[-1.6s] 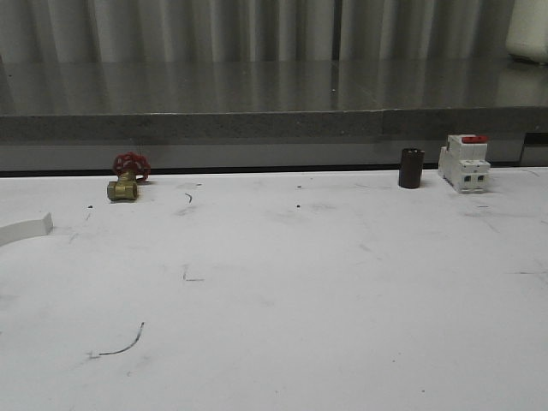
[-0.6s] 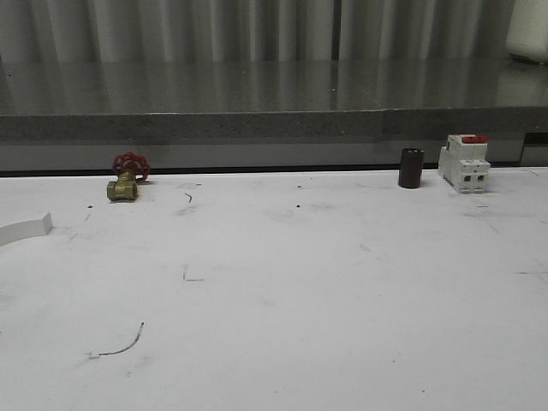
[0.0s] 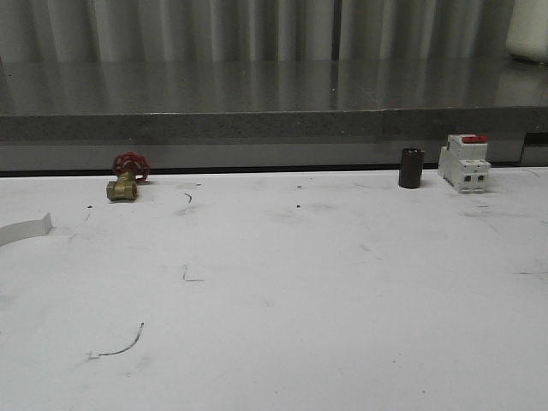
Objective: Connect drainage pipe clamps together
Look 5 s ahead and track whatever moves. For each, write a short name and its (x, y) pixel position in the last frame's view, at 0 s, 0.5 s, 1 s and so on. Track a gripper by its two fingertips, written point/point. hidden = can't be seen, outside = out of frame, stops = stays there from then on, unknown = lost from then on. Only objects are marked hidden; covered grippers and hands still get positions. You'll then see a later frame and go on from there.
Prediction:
white half-ring pipe clamp: (5, 248) (5, 248) (5, 248) (5, 248) (5, 248) (5, 248) (5, 248) (16, 251) (51, 215) (205, 179) (207, 218)
robot's left gripper: outside outside outside outside outside outside outside outside (5, 199)/(21, 198) (172, 161)/(187, 158) (182, 214)/(197, 211)

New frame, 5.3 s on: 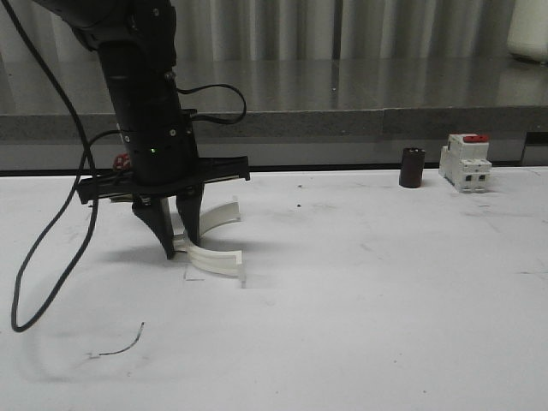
robot's left gripper: (180, 225)/(195, 223) (175, 207)/(221, 199) (160, 141)/(205, 142) (124, 62)/(125, 62) outside outside stops

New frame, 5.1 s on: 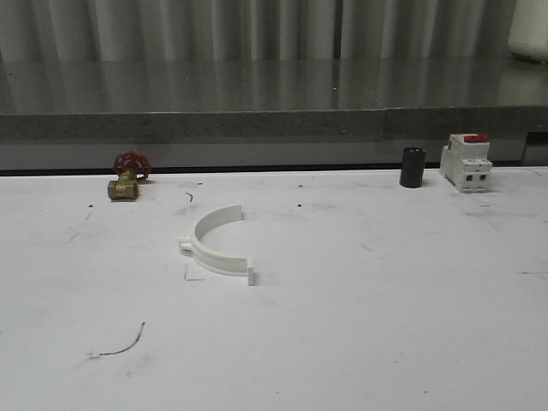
white half-ring pipe clamp: hidden hidden hidden hidden (453, 181) (320, 204) (286, 227) (281, 232) (277, 239) stops
robot's right gripper: outside outside outside outside (488, 179)/(511, 178) (337, 202)/(357, 201) (303, 229)/(323, 229) (298, 227)/(317, 227) (294, 238)/(313, 238) (294, 238)/(313, 238) (288, 237)/(316, 238)

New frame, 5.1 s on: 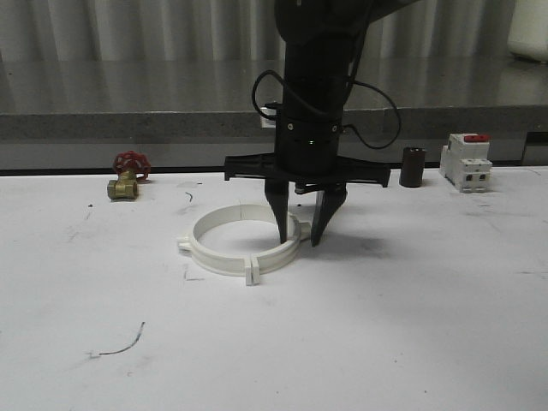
robot's right gripper: (287, 238)/(316, 239) (293, 217)/(322, 219) (350, 171)/(350, 171) outside outside outside outside stops

